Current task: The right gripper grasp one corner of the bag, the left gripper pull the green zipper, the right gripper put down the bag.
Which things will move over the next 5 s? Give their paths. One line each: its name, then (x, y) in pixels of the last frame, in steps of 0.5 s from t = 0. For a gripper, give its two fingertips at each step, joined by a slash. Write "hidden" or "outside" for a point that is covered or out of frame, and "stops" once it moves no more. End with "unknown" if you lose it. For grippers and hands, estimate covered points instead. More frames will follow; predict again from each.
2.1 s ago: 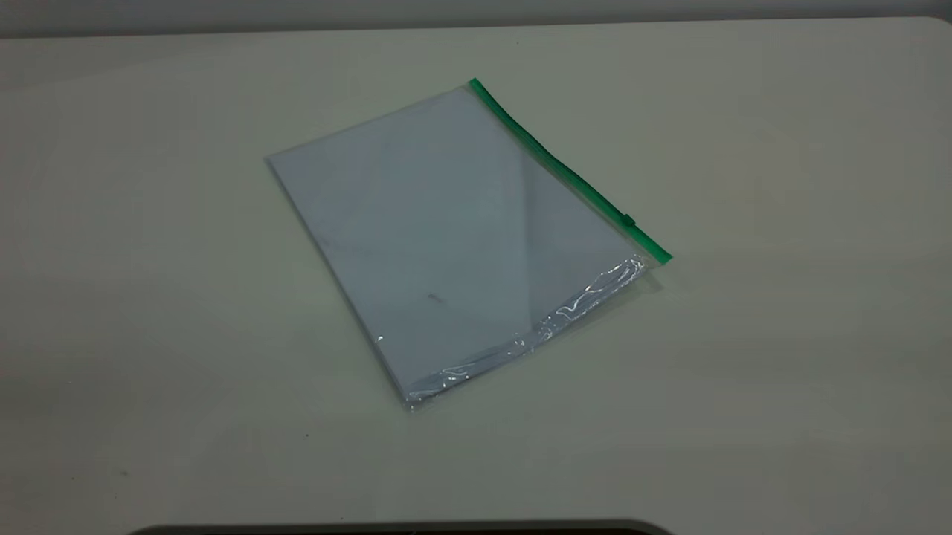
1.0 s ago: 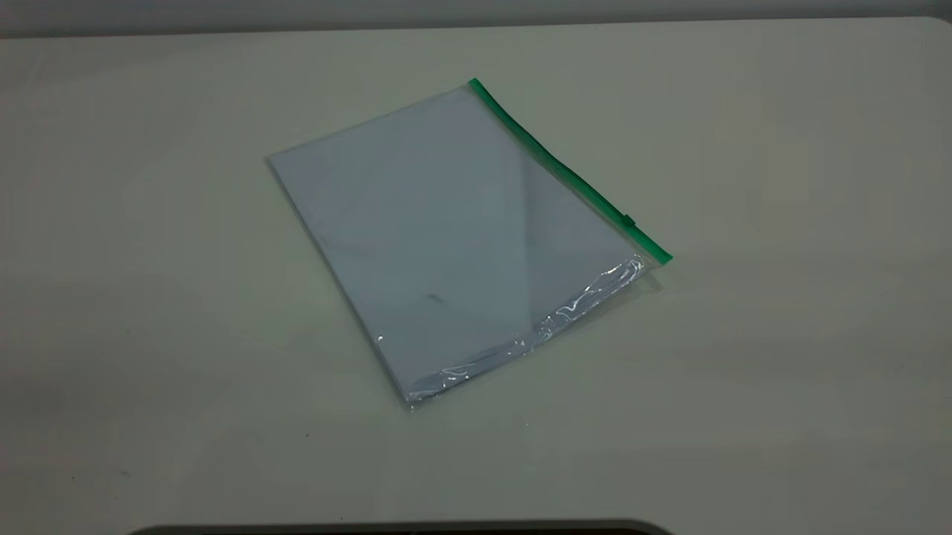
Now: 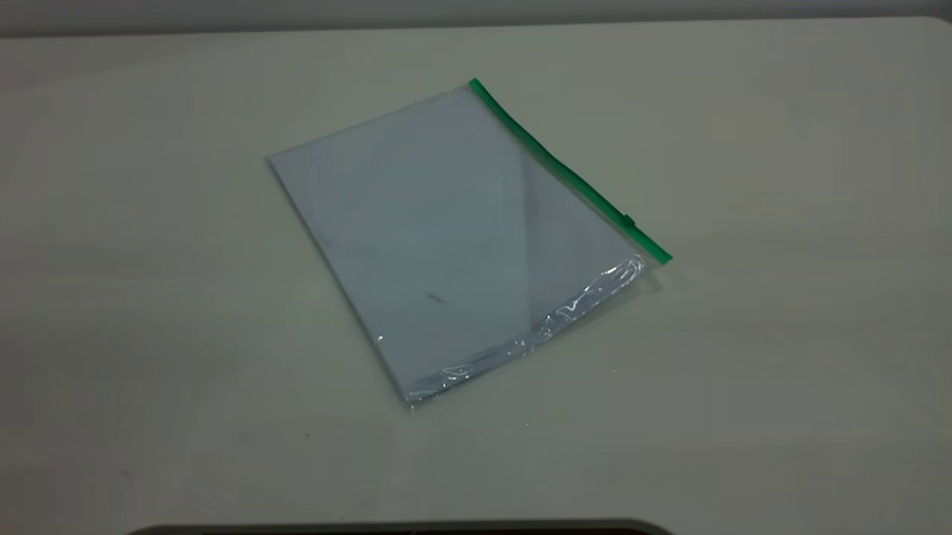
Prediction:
clear plastic bag with green zipper: (452, 235) (452, 235) (452, 235) (452, 235) (452, 235) (451, 235) (486, 243) (503, 256) (424, 263) stops
robot's left gripper: outside outside outside outside outside outside outside outside (380, 12)/(405, 19) (497, 80)/(510, 94) (530, 92)/(543, 110)
robot's right gripper: outside outside (789, 121)/(841, 137) (679, 212)/(717, 233) (630, 245)/(660, 263) (592, 258)/(609, 266) (599, 303)/(601, 304) (635, 152)/(638, 151) (557, 167)/(559, 167) (559, 162)/(562, 161) (562, 158)/(564, 157)

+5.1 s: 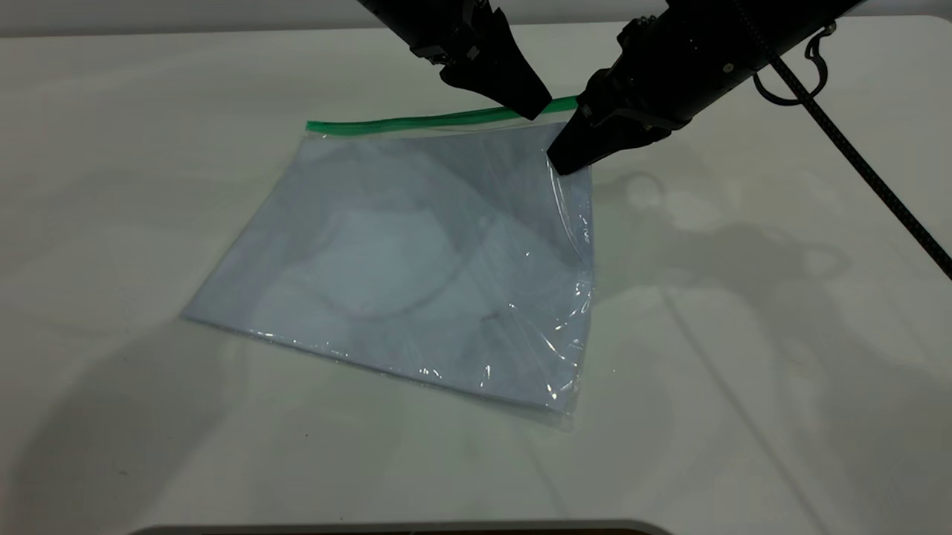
clear plastic bag with green zipper: (422, 256) (422, 256) (424, 251) (433, 247) (458, 241) (470, 235) (481, 229) (412, 247) (399, 265) (419, 263) (451, 240)
robot's left gripper: (531, 91)/(545, 109) (537, 115)/(547, 129) (548, 108)/(553, 115) (553, 97)/(556, 101) (561, 89)/(563, 91) (546, 81)/(548, 83) (520, 76)/(521, 78) (440, 99)/(442, 102) (426, 109)/(428, 112) (477, 104)/(478, 107) (517, 73)/(518, 76)
robot's right gripper: (561, 157)/(564, 156) (561, 157)/(564, 156) (563, 155)/(565, 154) (571, 148)/(574, 148) (590, 130)/(593, 130) (592, 100)/(594, 100) (584, 81)/(586, 81) (623, 31)/(623, 31) (620, 45)/(620, 45) (611, 70)/(626, 66) (598, 94)/(615, 85)

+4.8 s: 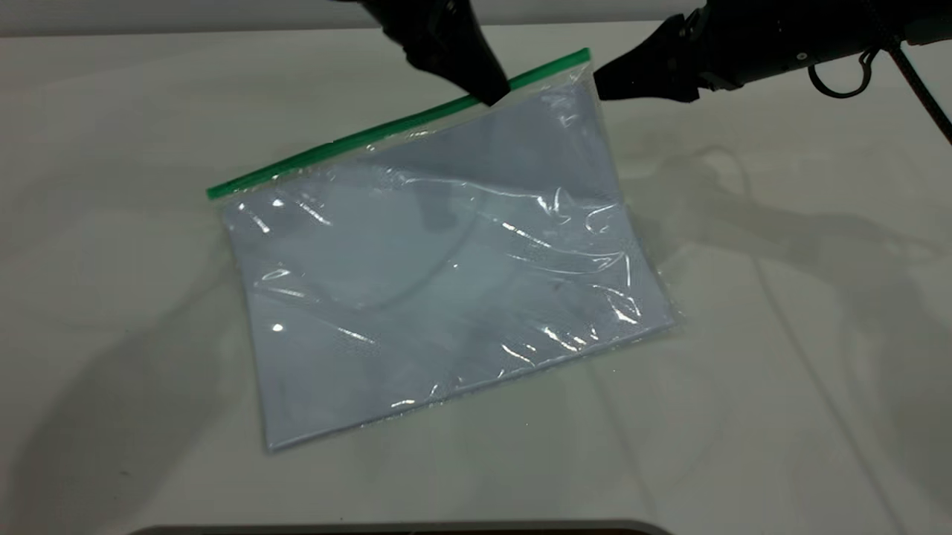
clear plastic bag with green zipper: (439, 250) (467, 227) (475, 220) (484, 212) (498, 198) (514, 190) (520, 184) stops
robot's left gripper: (502, 89)/(502, 93) (538, 71)/(539, 75) (543, 69)/(544, 73) (543, 58)/(544, 63) (512, 56)/(513, 61) (449, 91)/(451, 96) (363, 115)/(365, 120) (329, 121)/(332, 126) (403, 67)/(408, 74) (450, 68)/(459, 86) (453, 73)/(457, 80)
robot's right gripper: (602, 83)/(620, 75) (586, 96)/(602, 87) (591, 94)/(592, 93) (597, 80)/(599, 79) (604, 55)/(605, 54) (617, 49)/(618, 48) (620, 40)/(621, 40) stops

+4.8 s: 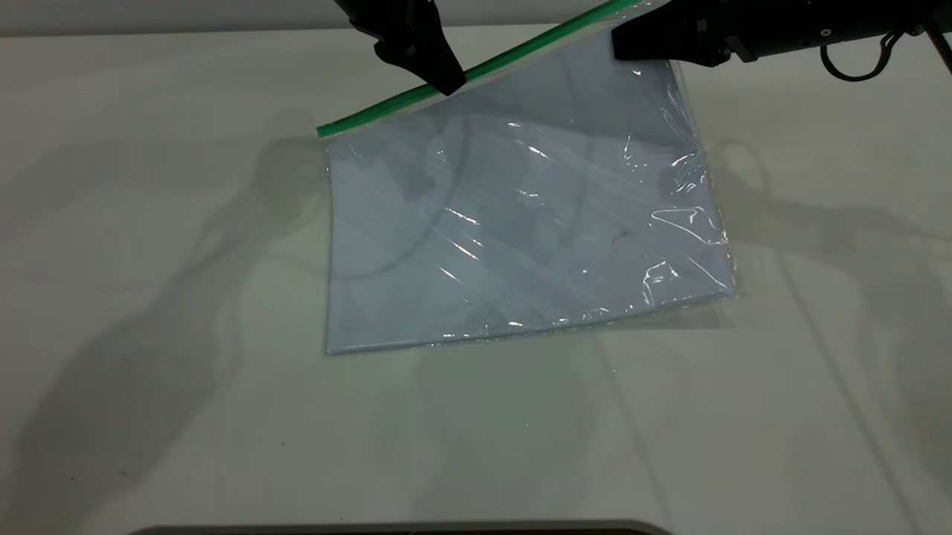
clear plastic bag with green zipper: (521, 181) (522, 180) (522, 178) (522, 178) (520, 177) (518, 174) (524, 178) (531, 209) (533, 222) stops
robot's left gripper: (451, 68)/(459, 84) (454, 74)/(456, 78) (446, 73)/(448, 76) (414, 99)/(416, 101) (370, 105)/(372, 108) (332, 109)/(334, 113) (323, 112)/(326, 116) outside outside outside outside
robot's right gripper: (621, 40)/(623, 40) (621, 40)/(623, 39) (621, 39)/(623, 39) (620, 40)/(622, 39) (620, 38)/(622, 38) (619, 35)/(621, 34) (620, 34)/(621, 34) (662, 74)/(675, 70) (709, 49)/(748, 39) outside outside

